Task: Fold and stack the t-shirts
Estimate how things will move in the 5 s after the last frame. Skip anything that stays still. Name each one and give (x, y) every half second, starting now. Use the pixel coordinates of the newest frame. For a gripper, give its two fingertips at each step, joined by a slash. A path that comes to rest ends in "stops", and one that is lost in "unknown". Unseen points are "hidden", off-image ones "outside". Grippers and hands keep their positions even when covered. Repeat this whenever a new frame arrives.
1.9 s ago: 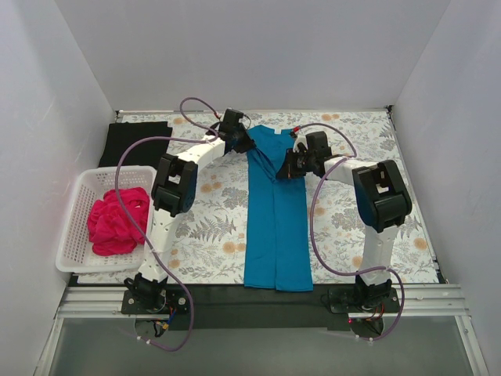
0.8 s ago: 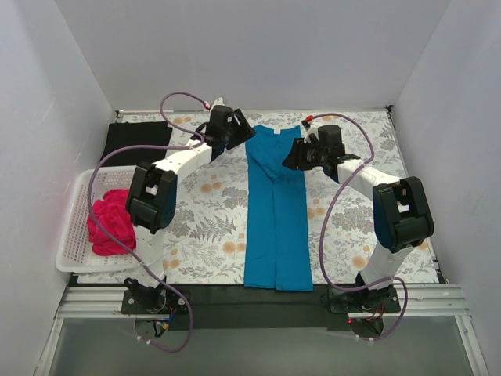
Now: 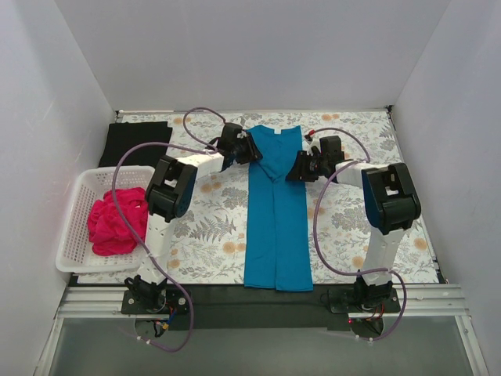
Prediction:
blue t-shirt: (276, 208) (275, 196) (275, 193) (275, 193) (275, 193) (275, 193) (275, 193) (275, 193) (269, 206) (268, 189) (268, 181)
robot's left gripper: (256, 158)/(262, 157) (257, 146)/(264, 143) (244, 145)/(260, 140) (229, 227)/(253, 224) (227, 254)/(250, 253) (233, 255)/(252, 254) (234, 259)/(250, 259) (246, 261)/(248, 261) (235, 278)/(238, 278) (240, 216)/(242, 216) (240, 190)/(242, 190)
robot's right gripper: (286, 177)/(292, 178) (285, 164)/(290, 165) (296, 173)/(305, 173) (305, 242)/(319, 241) (303, 262)/(316, 260) (303, 263)/(308, 262) (304, 263)/(304, 263) (304, 263)/(304, 263) (303, 272)/(303, 272) (299, 210)/(299, 210) (298, 192)/(298, 192)

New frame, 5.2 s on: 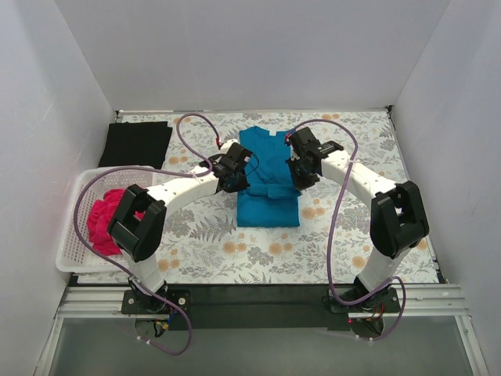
robot's left gripper: (240, 187)/(242, 186) (242, 187)/(244, 187) (243, 185)/(245, 185) (237, 186)/(246, 184) (246, 189)/(253, 187) (251, 217)/(254, 216) (247, 223)/(250, 223) (249, 191)/(252, 190) (247, 184)/(249, 183) (240, 182)/(244, 179) (220, 177)/(225, 175)
robot's right gripper: (298, 189)/(298, 189) (298, 190)/(298, 190) (299, 190)/(299, 190) (297, 190)/(298, 190) (283, 192)/(286, 191) (275, 198)/(275, 198) (272, 161)/(272, 161) (280, 166)/(280, 166) (281, 181)/(282, 181) (276, 166)/(276, 166) (253, 184)/(253, 184)

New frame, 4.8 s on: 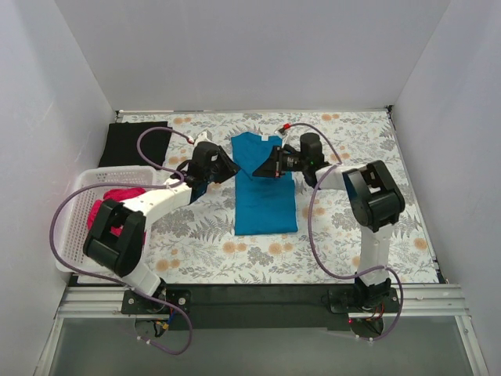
robot's left gripper: (234, 171)/(239, 168) (213, 188)/(219, 185) (227, 212)/(234, 209) (227, 218)/(234, 214) (224, 222)/(234, 217) (229, 227)/(248, 222) (232, 228)/(246, 226) (235, 229)/(243, 229) (240, 229)/(242, 229) (240, 231)/(242, 231) (240, 235)/(242, 234)
robot's right gripper: (253, 173)/(254, 173) (253, 181)/(254, 181) (266, 191)/(266, 191) (278, 225)/(278, 225) (280, 224)/(280, 224) (297, 206)/(302, 206) (308, 219)/(317, 219) (299, 226)/(310, 225) (291, 229)/(303, 227) (294, 230)/(302, 229) (295, 230)/(295, 230)

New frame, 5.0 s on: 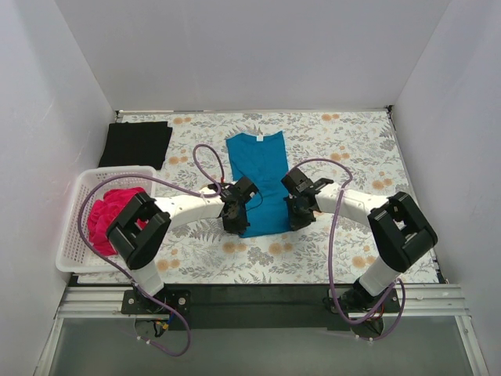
blue t-shirt: (261, 185) (264, 230) (263, 220) (262, 214) (260, 210) (258, 207) (258, 205) (258, 205) (258, 205) (256, 201) (256, 201)
robot's left gripper: (240, 235)/(242, 234) (238, 283)/(241, 283) (232, 252)/(234, 251) (230, 223)/(232, 222) (226, 205)/(228, 204) (225, 193)/(227, 192) (225, 191)/(227, 190) (219, 191)/(231, 186) (228, 190)/(233, 188) (233, 180)/(238, 178) (233, 166)/(239, 163)
robot's right gripper: (295, 230)/(295, 230) (308, 277)/(308, 277) (297, 239)/(297, 239) (296, 216)/(296, 216) (291, 199)/(291, 199) (288, 188)/(288, 188) (284, 185)/(284, 185) (289, 191)/(294, 190) (272, 190)/(276, 189) (273, 176)/(277, 177) (270, 167)/(272, 168)

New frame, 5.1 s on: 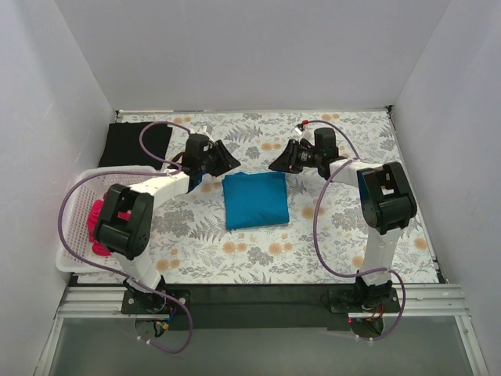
robot's left gripper: (234, 167)/(239, 164) (231, 176)/(237, 173) (244, 172)/(250, 169) (244, 212)/(246, 211) (236, 210)/(238, 209) (229, 226)/(231, 224) (229, 226)/(230, 225) (225, 218)/(231, 214) (188, 195)/(207, 182) (177, 212)/(198, 199) (181, 211)/(199, 198)
robot's right gripper: (269, 167)/(272, 168) (276, 171)/(278, 172) (260, 184)/(262, 185) (277, 212)/(277, 212) (251, 209)/(251, 210) (253, 214)/(253, 215) (267, 174)/(267, 174) (276, 168)/(278, 170) (246, 207)/(257, 200) (226, 230)/(235, 218) (232, 224)/(232, 224)

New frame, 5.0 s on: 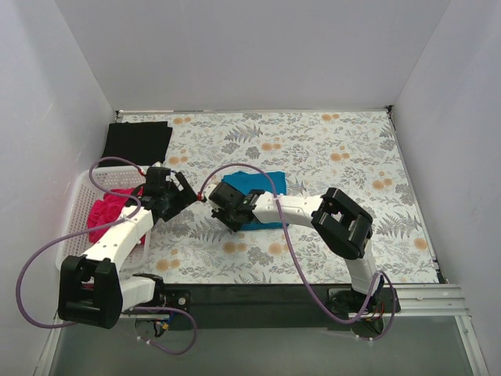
blue t-shirt: (256, 201) (255, 201) (255, 203) (251, 202) (231, 178) (203, 155) (185, 144) (171, 136) (164, 136) (158, 134) (156, 133)
robot's left gripper: (180, 211)/(199, 198) (200, 215)/(215, 197) (222, 216)/(235, 196) (234, 205)/(235, 203) (210, 173)/(212, 173) (181, 149)/(184, 149) (165, 125)/(168, 126) (154, 126)/(156, 127) (147, 127)/(149, 128) (144, 122)/(146, 122) (142, 122)/(144, 122)
robot's right gripper: (232, 225)/(232, 225) (235, 218)/(235, 218) (232, 217)/(232, 217) (230, 217)/(231, 216) (236, 224)/(243, 217) (252, 227)/(265, 216) (257, 227)/(271, 217) stops

